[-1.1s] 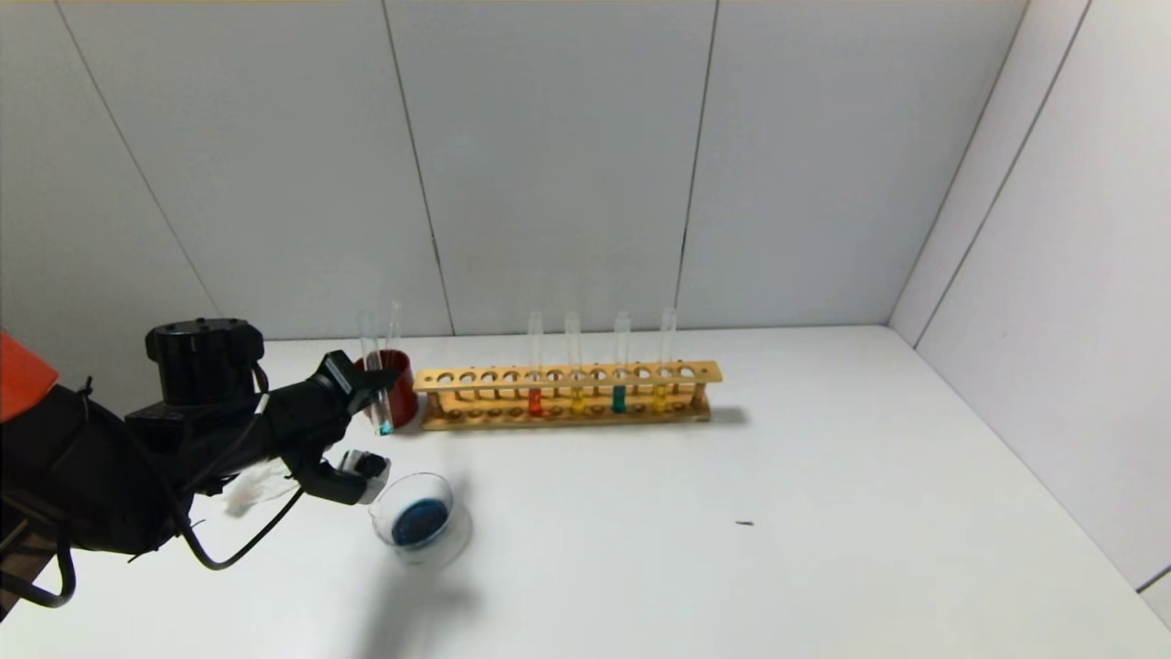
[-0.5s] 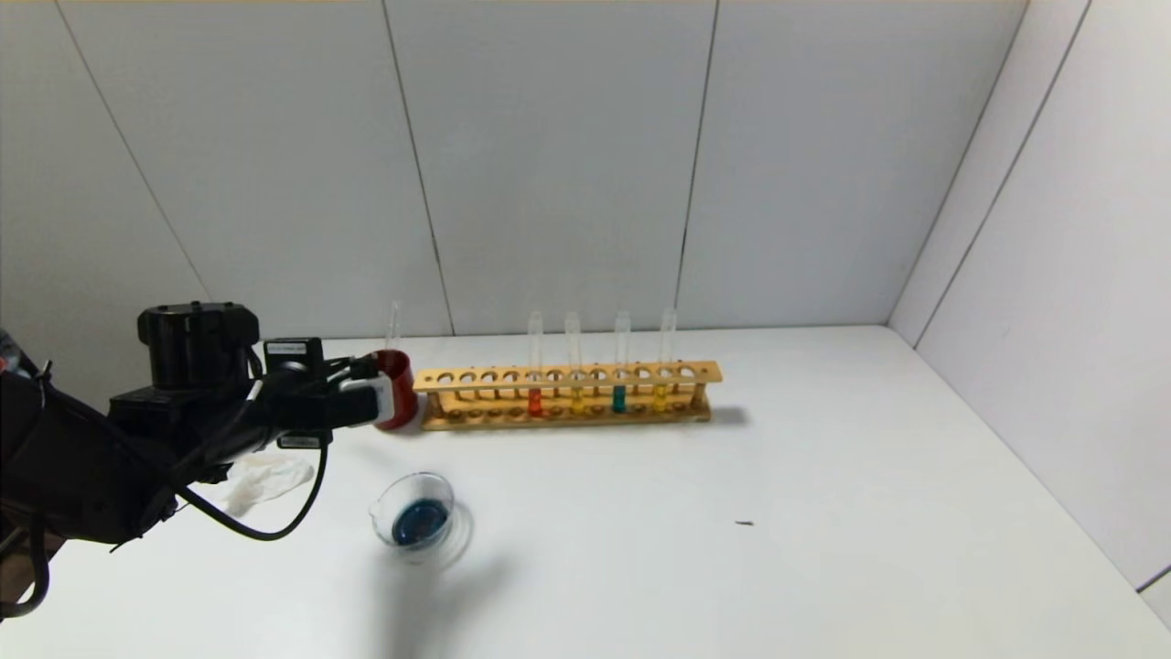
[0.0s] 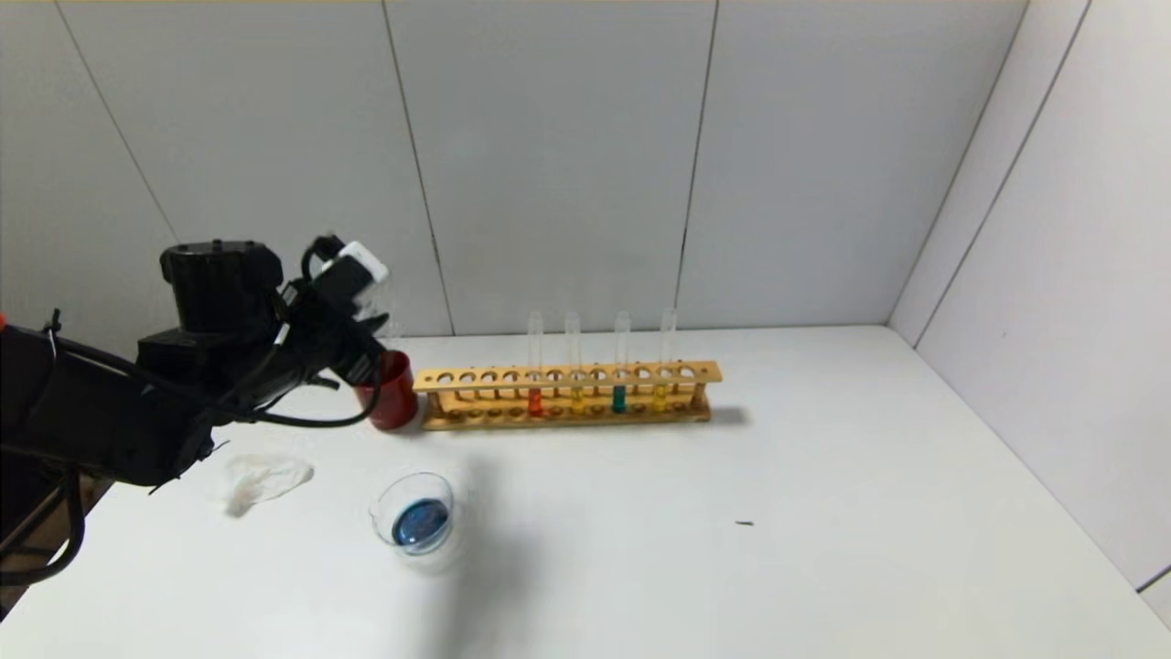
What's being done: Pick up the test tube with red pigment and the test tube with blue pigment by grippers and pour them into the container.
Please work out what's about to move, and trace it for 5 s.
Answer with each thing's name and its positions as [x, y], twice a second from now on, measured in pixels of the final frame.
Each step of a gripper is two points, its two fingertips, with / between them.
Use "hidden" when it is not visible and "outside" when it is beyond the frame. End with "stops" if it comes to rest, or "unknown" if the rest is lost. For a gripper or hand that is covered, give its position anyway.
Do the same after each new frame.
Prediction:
glass test tube with blue pigment residue: [359, 326] [323, 289] [335, 315] [343, 326] [352, 337] [361, 347] [368, 355] [372, 361] [374, 368] [374, 376] [375, 384]
robot's left gripper: [368, 304]/[378, 313] [319, 267]/[333, 269] [330, 293]/[343, 293] [339, 293]/[351, 294] [345, 306]/[357, 307] [352, 310]/[364, 311] [357, 314]/[368, 314] [362, 319]/[374, 319] [348, 320]/[390, 321] [331, 302]/[400, 305] [316, 278]/[389, 280]

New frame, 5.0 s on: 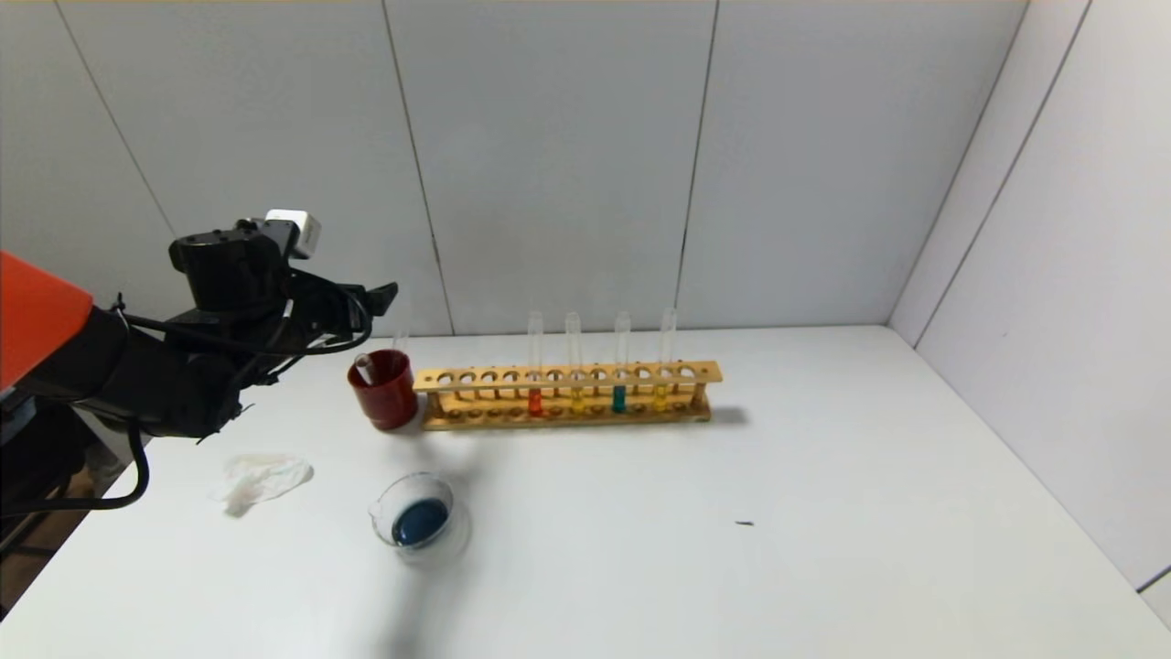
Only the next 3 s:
robot's left gripper: [316, 278]/[389, 280] [275, 242]/[358, 243] [122, 226]/[236, 223] outside/[48, 280] outside outside outside

